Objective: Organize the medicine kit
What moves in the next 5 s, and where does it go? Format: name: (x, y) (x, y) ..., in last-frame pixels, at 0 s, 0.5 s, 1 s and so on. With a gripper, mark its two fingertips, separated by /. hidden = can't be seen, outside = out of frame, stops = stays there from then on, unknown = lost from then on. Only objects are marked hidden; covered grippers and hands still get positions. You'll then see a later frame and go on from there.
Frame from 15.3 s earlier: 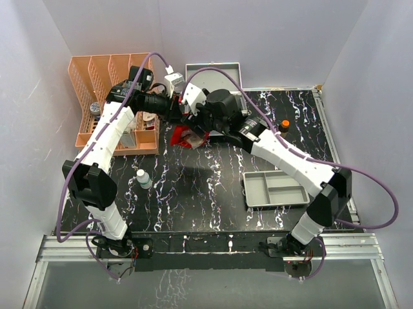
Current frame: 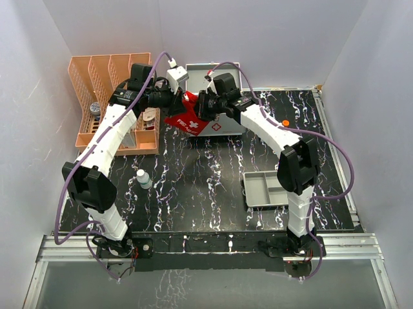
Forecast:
robot's right gripper: (186, 119)/(187, 120) (198, 105)/(202, 106) (204, 98)/(210, 100) (193, 98)/(197, 99) (187, 91)/(191, 93) (181, 92)/(182, 93) (187, 97)/(188, 97) (195, 105)/(196, 106) (197, 111)/(200, 112) (185, 108)/(190, 110) (188, 116)/(195, 115)

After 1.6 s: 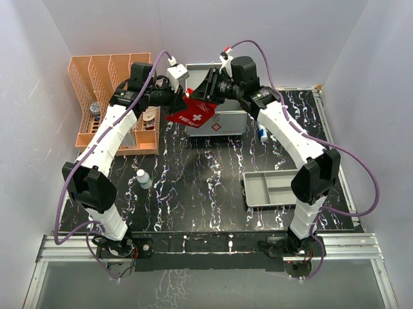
red first aid pouch: (192, 111) (192, 111) (191, 113) (193, 116) (187, 115) (187, 115) (187, 116) (188, 119) stops
robot's left gripper: (188, 106)/(188, 107) (187, 107)/(188, 107) (187, 109)/(188, 110) (187, 111)/(188, 112) (184, 110)/(185, 111) (184, 110)/(184, 111) (184, 111)/(184, 111) (185, 114)/(186, 114) stops
robot's right gripper: (191, 95)/(195, 97) (185, 90)/(189, 92) (182, 93)/(183, 94) (188, 98)/(189, 98) (197, 107)/(198, 108) (194, 110)/(199, 111) (184, 111)/(190, 113) (190, 116)/(196, 115) (188, 113)/(192, 112) (187, 114)/(190, 113) (186, 115)/(189, 115)

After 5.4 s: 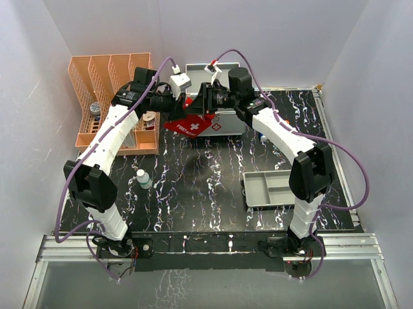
red first aid pouch: (189, 120) (189, 121) (191, 123) (193, 125) (194, 129) (196, 129) (196, 129) (195, 129) (195, 130) stops
robot's left gripper: (186, 116)/(187, 116) (186, 117)/(186, 118) (188, 118)/(189, 119) (188, 119)/(189, 119) (191, 122)/(191, 122) (190, 122)/(191, 123) (190, 122)/(191, 123) (192, 124)/(192, 124) stops
robot's right gripper: (184, 111)/(187, 111) (186, 113)/(186, 113) (196, 118)/(196, 118) (205, 126)/(206, 126) (214, 134)/(214, 134) (221, 142)/(222, 142) (222, 143)/(223, 143) (220, 138)/(221, 138) (219, 138)/(220, 138) (231, 125)/(244, 122) (223, 126)/(232, 118)

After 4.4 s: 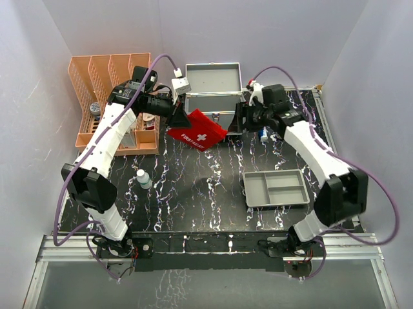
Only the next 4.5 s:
red first aid pouch: (197, 131) (198, 131) (198, 131) (201, 130) (216, 126) (243, 107) (272, 96) (283, 98) stops
grey metal medicine case: (216, 100) (216, 100) (216, 100) (216, 100) (216, 100) (216, 100) (216, 100) (216, 100) (216, 100) (212, 113)
robot's left gripper: (193, 125)/(193, 126) (193, 125)/(193, 126) (193, 125)/(193, 126) (194, 125)/(194, 126) (195, 125)/(195, 126) (186, 105)/(193, 118) (192, 109)/(196, 129) (196, 101)/(199, 121) (200, 111)/(200, 126) (194, 142)/(194, 143)
robot's right gripper: (229, 129)/(241, 127) (225, 123)/(236, 116) (216, 124)/(221, 113) (199, 133)/(202, 122) (204, 131)/(204, 130) (248, 105)/(249, 104) (275, 91)/(276, 90) (285, 97)/(286, 97) stops

